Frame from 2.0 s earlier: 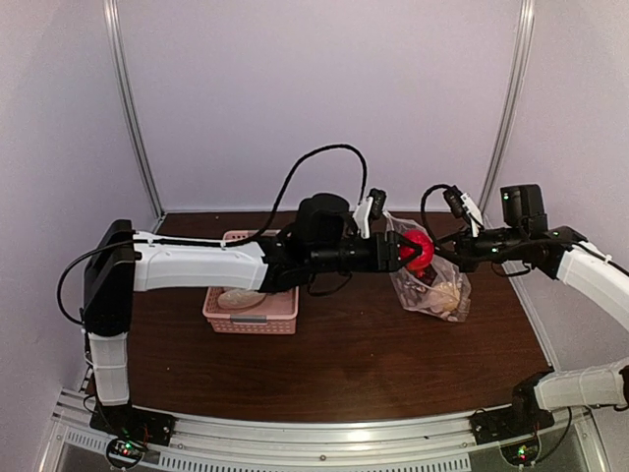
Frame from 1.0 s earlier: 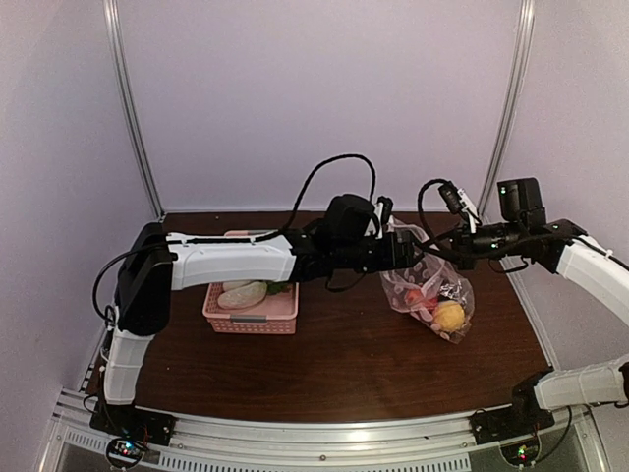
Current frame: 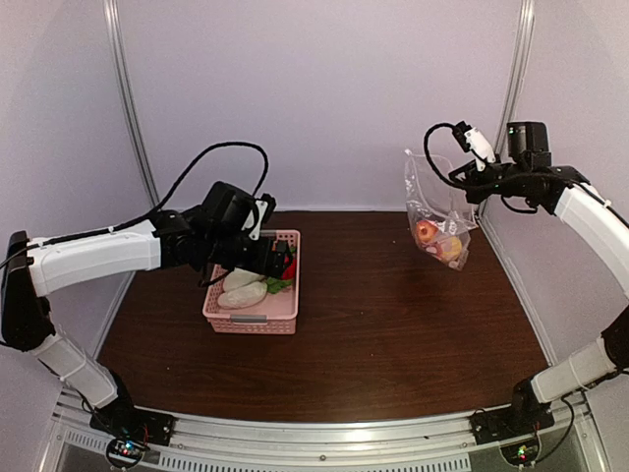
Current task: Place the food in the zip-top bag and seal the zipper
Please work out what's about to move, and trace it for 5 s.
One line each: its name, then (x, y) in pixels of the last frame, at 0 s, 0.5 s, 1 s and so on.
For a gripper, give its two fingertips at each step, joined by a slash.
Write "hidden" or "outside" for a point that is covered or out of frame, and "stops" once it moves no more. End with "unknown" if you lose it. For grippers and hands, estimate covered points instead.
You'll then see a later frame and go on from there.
clear zip-top bag: (438, 211) (408, 266) (408, 271) (409, 271) (410, 271) (412, 270) (416, 269) (419, 268) (419, 270) (424, 271) (430, 280)
red apple: (428, 233) (410, 272) (412, 277) (413, 277) (414, 277) (415, 277) (416, 276) (416, 276) (415, 279) (420, 284) (432, 296)
yellow round fruit: (448, 248) (436, 267) (435, 267) (436, 268) (436, 268) (437, 270) (437, 272) (439, 272) (444, 281) (449, 289) (457, 299)
bright red round fruit: (282, 265) (282, 265) (282, 265) (281, 263) (277, 256) (318, 259) (378, 266) (410, 267) (408, 265) (415, 249) (412, 263)
robot's left gripper: (259, 252)/(293, 261) (257, 263)/(288, 270) (266, 261)/(294, 261) (270, 264)/(296, 262) (268, 260)/(291, 259) (292, 246)/(315, 246) (382, 263)/(399, 267) (396, 263)/(413, 263) (387, 269)/(406, 262) (409, 255)/(422, 243) (401, 265)/(422, 249)
robot's right gripper: (450, 177)/(451, 177) (415, 267)/(415, 267) (416, 266)/(417, 266) (417, 265)/(417, 264) (418, 264)/(418, 264) (418, 264)/(418, 263) (421, 260)/(421, 259) (424, 250)/(424, 250) (419, 252)/(419, 252) stops

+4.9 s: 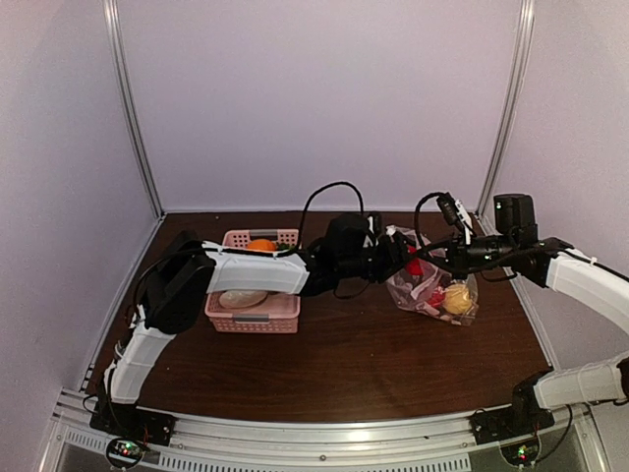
bright red round fruit: (411, 259) (416, 285) (420, 286) stops
white radish with green leaves: (250, 293) (250, 293) (250, 293) (250, 293) (250, 293) (250, 293) (251, 291) (284, 280) (331, 265) (375, 258) (393, 275)
robot's left gripper: (403, 264)/(421, 249) (396, 257)/(417, 242) (327, 231)/(355, 231) (247, 253)/(275, 272) (231, 287)/(250, 305) (231, 285)/(247, 302) (232, 293)/(244, 306) (235, 287)/(246, 299) (294, 260)/(306, 271) (358, 278)/(369, 282) (378, 299)/(388, 298)

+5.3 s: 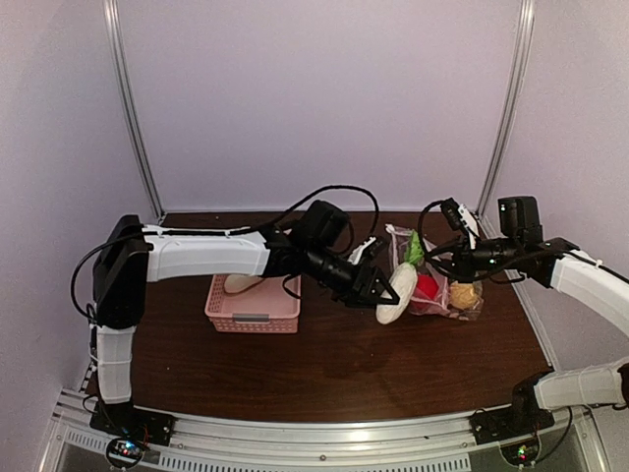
clear zip-top bag: (433, 276) (433, 278) (433, 278) (433, 278) (433, 280) (433, 279) (433, 278) (434, 278) (436, 276) (437, 271) (406, 238)
red apple: (436, 295) (435, 297) (433, 297) (431, 296) (431, 299) (431, 299) (430, 299) (431, 299) (434, 298) (436, 296) (373, 267)
yellow round fruit: (463, 294) (459, 298) (456, 302) (453, 309) (453, 313) (452, 314) (452, 313) (454, 312) (457, 309) (461, 305) (393, 286)
bright red round fruit: (423, 289) (421, 291) (416, 289) (411, 287) (410, 288) (410, 289) (411, 290) (413, 291) (415, 291) (418, 289) (392, 263)
white radish with green leaves: (400, 283) (412, 276) (418, 264) (422, 254) (423, 260) (423, 264) (423, 265) (423, 267) (423, 267) (420, 265) (399, 239)
robot's left gripper: (386, 306)/(397, 303) (404, 295)/(414, 286) (410, 276)/(417, 264) (417, 267)/(427, 255) (415, 268)/(432, 254) (412, 260)/(430, 247) (399, 229)/(412, 224) (382, 276)/(397, 274) (395, 271)/(408, 268) (405, 271)/(405, 271) (409, 208)/(409, 208)
robot's right gripper: (426, 257)/(426, 257) (424, 259)/(424, 259) (419, 265)/(419, 264) (418, 258)/(418, 258) (421, 250)/(421, 250) (427, 241)/(427, 241) (431, 238)/(431, 238) (431, 239)/(431, 238) (431, 242)/(431, 242) (434, 231)/(434, 231) (448, 193)/(448, 193)

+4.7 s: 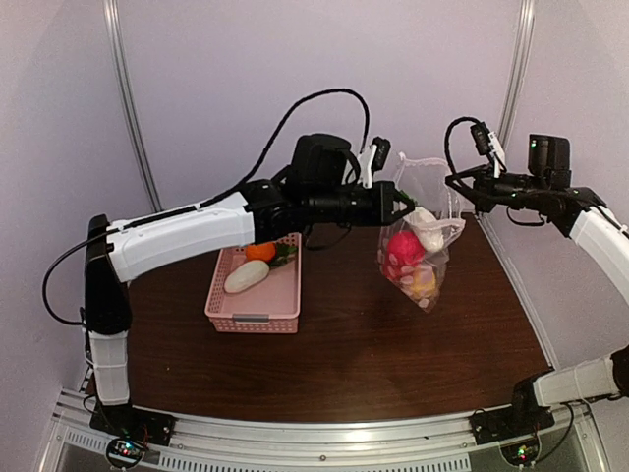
clear zip-top bag: (421, 229) (404, 243) (413, 253) (418, 259) (418, 260) (419, 261) stops
red apple: (399, 266) (372, 268) (395, 272) (410, 275) (411, 275) (411, 276) (412, 276) (412, 276) (412, 276) (415, 279) (418, 282)
yellow round fruit: (421, 282) (393, 285) (421, 279) (437, 275) (437, 275) (437, 275) (437, 275) (437, 275) (437, 275) (438, 279) (438, 282)
bright red round fruit: (405, 249) (394, 269) (414, 280) (427, 286) (427, 288) (427, 288) (427, 288) (428, 288) (428, 289) (429, 291) (430, 294)
white radish with green leaves: (422, 224) (396, 244) (406, 250) (412, 254) (413, 254) (414, 255) (414, 255) (414, 255) (414, 255) (417, 257) (420, 260)
white radish with green leaves: (253, 271) (253, 271) (253, 271) (253, 271) (253, 271) (253, 272) (253, 272) (270, 267) (331, 243) (368, 254) (404, 267)
orange: (260, 252) (260, 252) hidden hidden (260, 252) (260, 252) (260, 252) (260, 254) (259, 266) stops
robot's left gripper: (412, 209)/(412, 209) (397, 230)/(397, 230) (396, 241)/(403, 240) (312, 253)/(340, 259) (235, 251)/(263, 261) (232, 263)/(254, 279) (238, 272)/(255, 285) (247, 270)/(262, 279) (309, 249)/(325, 257) (372, 267)/(386, 265) (400, 292)/(413, 281)
robot's right gripper: (446, 182)/(447, 182) (448, 192)/(448, 191) (446, 193)/(446, 193) (432, 231)/(432, 231) (432, 234)/(433, 233) (433, 232)/(434, 232) (433, 233)/(434, 233) (433, 233)/(433, 233) (432, 235)/(432, 235) (433, 232)/(433, 231) (435, 226)/(435, 226)

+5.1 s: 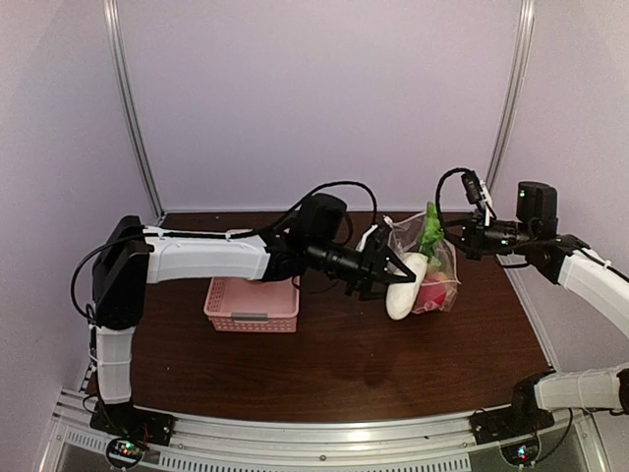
clear zip-top bag: (424, 264) (423, 268) (425, 275) (425, 274) (428, 262) (409, 245) (400, 258) (401, 263) (400, 267) (399, 270) (395, 266)
red apple: (419, 282) (417, 289) (415, 298) (415, 297) (419, 283) (410, 255) (398, 258) (396, 266) (397, 271) (395, 276) (389, 281)
yellow round fruit: (438, 283) (440, 295) (440, 309) (442, 308) (444, 298) (436, 258) (430, 257) (429, 264) (429, 273) (425, 282) (420, 289)
bright red round fruit: (430, 294) (425, 298) (420, 301) (421, 299) (427, 283) (421, 261) (415, 267) (412, 276) (409, 284) (402, 292) (396, 290)
white radish with green leaves: (421, 261) (428, 271) (443, 284) (443, 281) (439, 269) (411, 231) (398, 239) (398, 246) (400, 252) (402, 259) (404, 263)
white radish with green leaves: (412, 270) (407, 252) (411, 233) (408, 236) (391, 220) (358, 236) (362, 270) (378, 275) (378, 265) (376, 258) (379, 253)
robot's left gripper: (401, 293)/(413, 280) (407, 255)/(414, 235) (402, 243)/(412, 225) (401, 254)/(413, 239) (383, 235)/(396, 222) (348, 247)/(364, 239) (346, 301)/(362, 293) (371, 295)/(383, 282) (377, 273)/(384, 254) (371, 265)/(376, 245) (377, 251)/(386, 229)
robot's right gripper: (434, 228)/(434, 228) (430, 232)/(430, 232) (427, 234)/(427, 233) (427, 233)/(427, 233) (433, 193)/(433, 193) (401, 238)/(402, 237) (393, 237)/(394, 237) (394, 239)/(395, 239) (389, 247)/(389, 247) (382, 251)/(382, 251) (379, 241)/(380, 240)

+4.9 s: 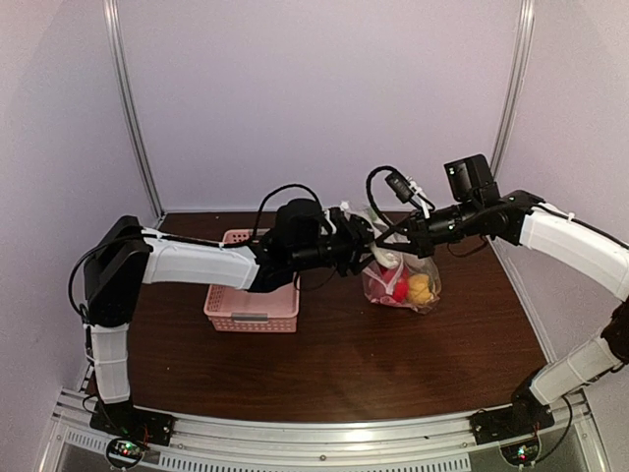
clear zip-top bag: (396, 265) (391, 269) (388, 272) (394, 264) (403, 251) (419, 254) (407, 287) stops
red apple: (389, 281) (390, 281) (389, 283) (396, 285) (407, 286) (425, 274) (408, 293) stops
yellow round fruit: (420, 289) (420, 292) (420, 291) (422, 291) (422, 293) (430, 268) (429, 289) stops
bright red round fruit: (395, 289) (401, 299) (402, 301) (406, 297) (416, 288) (435, 278) (435, 296) stops
white radish with green leaves: (405, 263) (401, 264) (400, 266) (401, 262) (407, 259) (416, 253) (411, 275) stops
white radish with green leaves: (380, 250) (371, 277) (371, 280) (375, 275) (384, 264) (405, 273) (397, 299) stops
orange: hidden (259, 265) hidden hidden (259, 265) (259, 265) (259, 265) (260, 265) (262, 265) (274, 260) (330, 238)
robot's left gripper: (379, 250)/(386, 230) (365, 230)/(376, 207) (348, 278)/(361, 268) (349, 271)/(367, 263) (281, 219)/(307, 214) (249, 256)/(277, 261) (244, 257)/(276, 263) (243, 260)/(275, 266) (248, 260)/(276, 263) (246, 256)/(274, 257) (316, 235)/(339, 238)
robot's right gripper: (378, 243)/(378, 243) (392, 231)/(392, 231) (391, 237)/(391, 237) (399, 226)/(399, 226) (423, 203)/(423, 203) (425, 211)/(425, 211) (403, 263)/(403, 263) stops

